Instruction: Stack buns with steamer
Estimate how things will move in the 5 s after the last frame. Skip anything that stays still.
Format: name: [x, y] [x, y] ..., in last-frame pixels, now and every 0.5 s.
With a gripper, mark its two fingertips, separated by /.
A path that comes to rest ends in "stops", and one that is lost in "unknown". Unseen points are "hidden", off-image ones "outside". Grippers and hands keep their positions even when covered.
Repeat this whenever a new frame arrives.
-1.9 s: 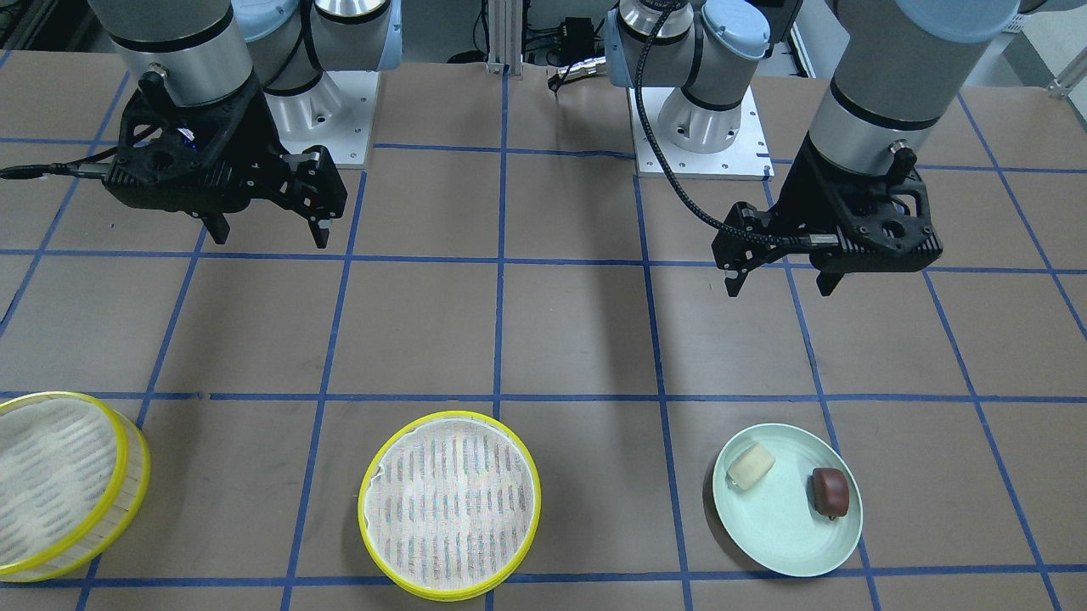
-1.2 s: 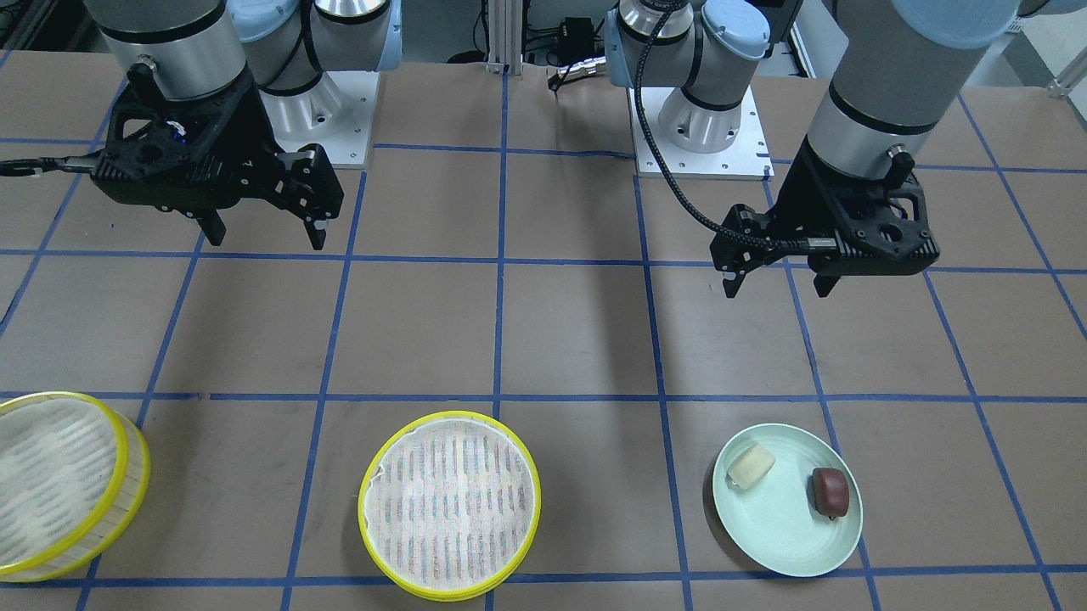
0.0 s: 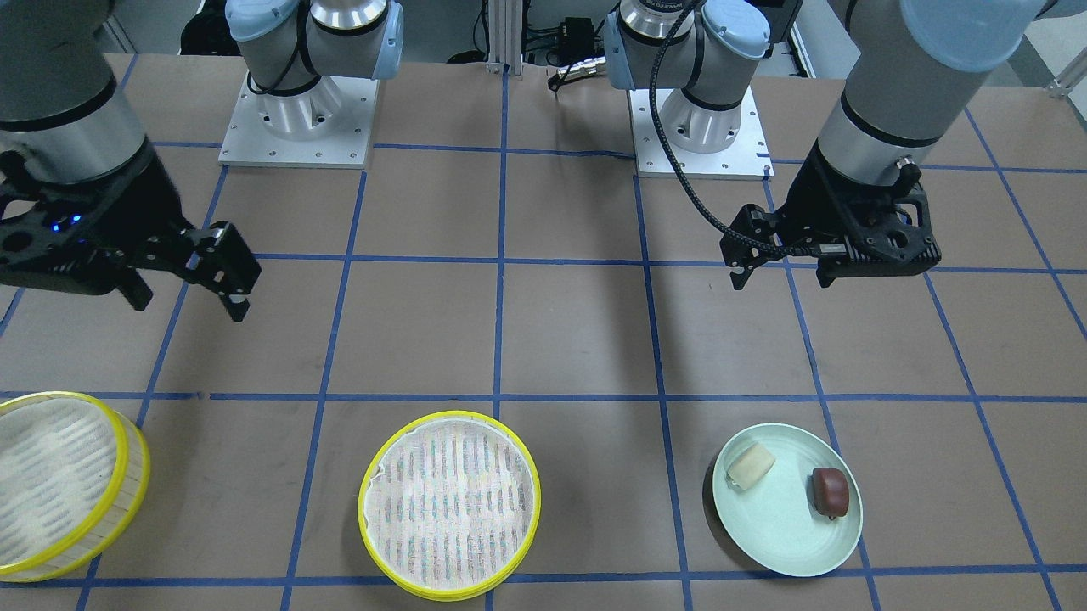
white bun: [749, 465] [749, 465] [749, 465] [749, 467] [749, 468] [749, 470] [768, 481] [689, 480] [601, 478] [513, 476] [505, 484]
yellow-rimmed steamer tray: [49, 485] [49, 485] [49, 485] [49, 485] [49, 485] [49, 485] [52, 468] [65, 456] [78, 444] [92, 433] [146, 420]
robot's left gripper: [815, 288]/[739, 289] [834, 342]/[762, 339] [818, 419]/[749, 402] [794, 461]/[732, 433] [779, 474]/[732, 451] [770, 488]/[740, 471] [770, 485]/[763, 482] [741, 494]/[734, 494] [610, 482]/[605, 482] [512, 473]/[508, 474] [490, 485]/[485, 487]
robot's right gripper: [241, 314]/[152, 305] [72, 408]/outside outside outside outside outside outside outside outside outside [49, 398]/[41, 398]

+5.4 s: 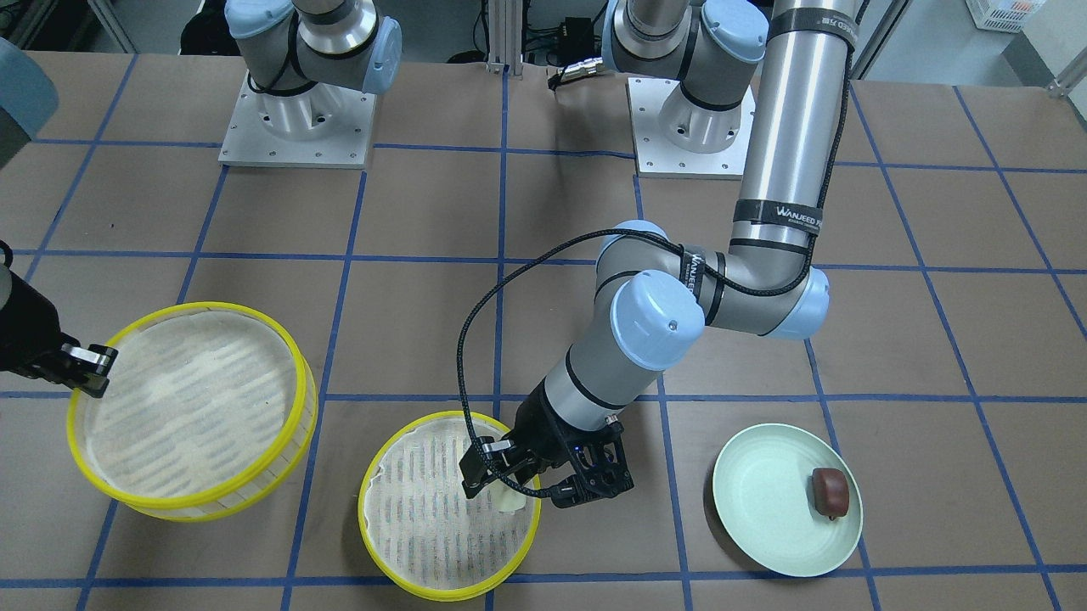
brown bun: [831, 492] [831, 492] [831, 492] [831, 492] [831, 492] [831, 492] [831, 492] [834, 493] [843, 493] [843, 473] [831, 426]
yellow-rimmed steamer tray: [192, 411] [255, 422] [319, 433] [380, 443] [418, 453] [427, 466] [436, 479] [442, 487] stops
robot's left gripper: [506, 489]/[465, 497] [514, 484]/[452, 494] [629, 491]/[561, 494] [823, 477]/[753, 469] [862, 489]/[793, 472] [850, 512]/[786, 488] [842, 510]/[798, 493] [830, 505]/[817, 501] [843, 504]/[834, 502] [838, 480]/[830, 480] [823, 407]/[814, 406]
robot's right gripper: [99, 390]/[91, 389] [182, 419]/[175, 417] [230, 415]/[223, 414] [300, 409]/[293, 408] [348, 434]/[342, 432] [357, 456]/[351, 454] [359, 458]/[353, 456] stops

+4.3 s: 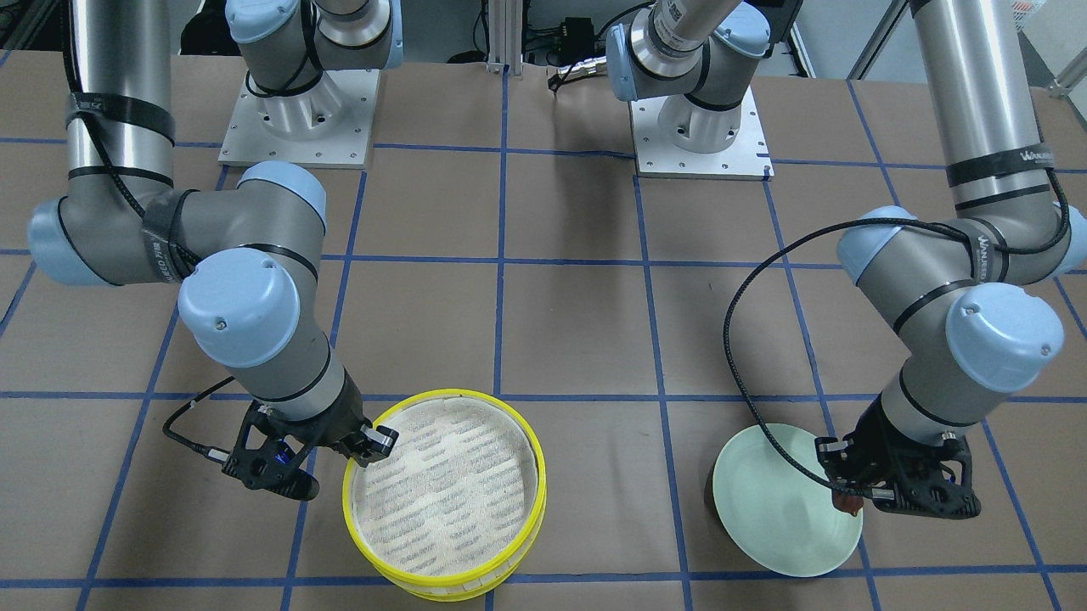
brown bun: [848, 494] [836, 446] [824, 399] [826, 385] [831, 381] [786, 396] [731, 416] [663, 434] [570, 452] [508, 471] [485, 494]
robot's left gripper: [845, 496]/[837, 496] [822, 437]/[814, 437] [822, 390]/[813, 390] [818, 382]/[810, 381] [830, 379]/[822, 378] [832, 378]/[824, 378] [781, 398]/[774, 399] [661, 433]/[654, 435] [557, 453]/[550, 455] [498, 470]/[488, 473] [495, 465]/[447, 481]
robot's right gripper: [368, 457]/[362, 455] [367, 457]/[361, 455] [368, 457]/[362, 455] [369, 459]/[359, 456] [382, 462]/[340, 448] [364, 421]/[311, 406] [318, 242]/[253, 232] [315, 184]/[225, 172] [314, 203]/[219, 200] stops

